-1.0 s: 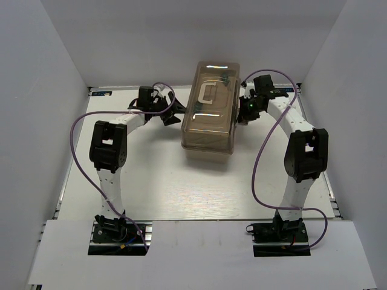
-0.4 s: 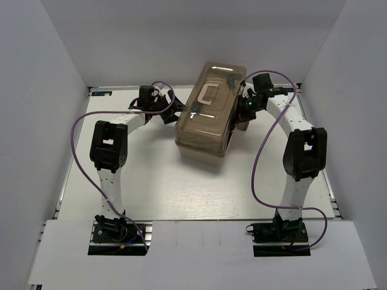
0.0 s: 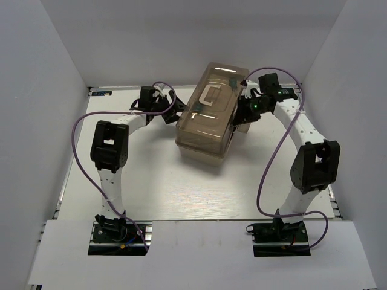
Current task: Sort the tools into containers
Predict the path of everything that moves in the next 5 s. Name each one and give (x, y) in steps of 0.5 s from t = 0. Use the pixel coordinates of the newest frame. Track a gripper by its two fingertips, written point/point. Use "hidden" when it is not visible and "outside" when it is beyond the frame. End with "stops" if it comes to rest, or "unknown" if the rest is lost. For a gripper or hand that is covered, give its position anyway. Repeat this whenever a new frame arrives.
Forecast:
translucent brown toolbox: (212, 113) (213, 114) (215, 114) (217, 110) (219, 107) (218, 105) (218, 105) (218, 105) (219, 107) stops
robot's left gripper: (183, 119)/(191, 110) (182, 123)/(191, 114) (180, 126)/(188, 118) (185, 134)/(195, 127) (188, 139)/(197, 131) (187, 140)/(196, 132) (187, 140)/(196, 132) (187, 140)/(196, 132) (189, 140)/(198, 132) (184, 134)/(196, 127) (151, 134)/(169, 128)
robot's right gripper: (232, 124)/(236, 123) (232, 138)/(234, 137) (234, 138)/(237, 138) (241, 126)/(244, 126) (242, 121)/(246, 121) (240, 114)/(245, 116) (240, 114)/(245, 115) (241, 114)/(246, 115) (247, 116)/(253, 116) (254, 119)/(268, 118) (256, 133)/(273, 132)

